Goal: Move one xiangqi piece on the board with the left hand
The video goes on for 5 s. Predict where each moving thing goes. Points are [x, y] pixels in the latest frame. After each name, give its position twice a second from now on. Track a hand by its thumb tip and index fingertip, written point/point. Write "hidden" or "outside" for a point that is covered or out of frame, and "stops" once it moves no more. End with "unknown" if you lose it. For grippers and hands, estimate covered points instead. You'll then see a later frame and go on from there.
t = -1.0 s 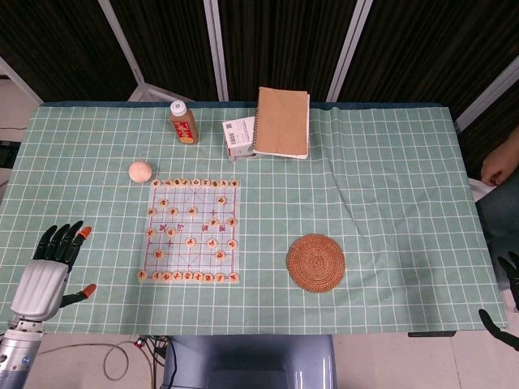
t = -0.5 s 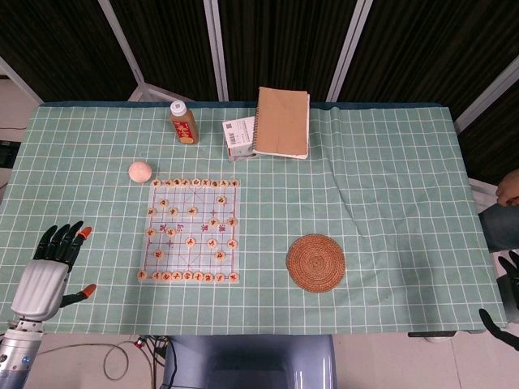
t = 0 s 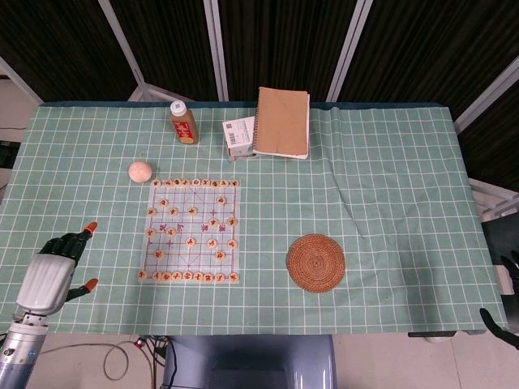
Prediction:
round wooden xiangqi piece: [191, 241] [191, 241] [191, 241] [191, 241] [191, 241] [191, 241] [191, 241] [191, 242] [189, 236] [188, 230] [190, 231]
left robot hand: [96, 280]/[96, 224] [131, 264]/[136, 230] [162, 250]/[169, 226] [174, 245]/[180, 228] [183, 249]/[189, 232] [187, 249]/[192, 233] [189, 249]/[193, 235] [190, 247]/[193, 237] [189, 241]/[191, 231] stops

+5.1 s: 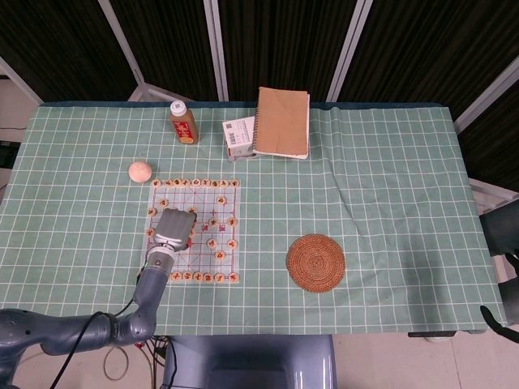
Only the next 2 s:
left robot hand: [190, 238]/[193, 228] [190, 238]/[192, 228] [190, 239]/[192, 224] [191, 232]/[195, 213] [156, 234]/[158, 186]

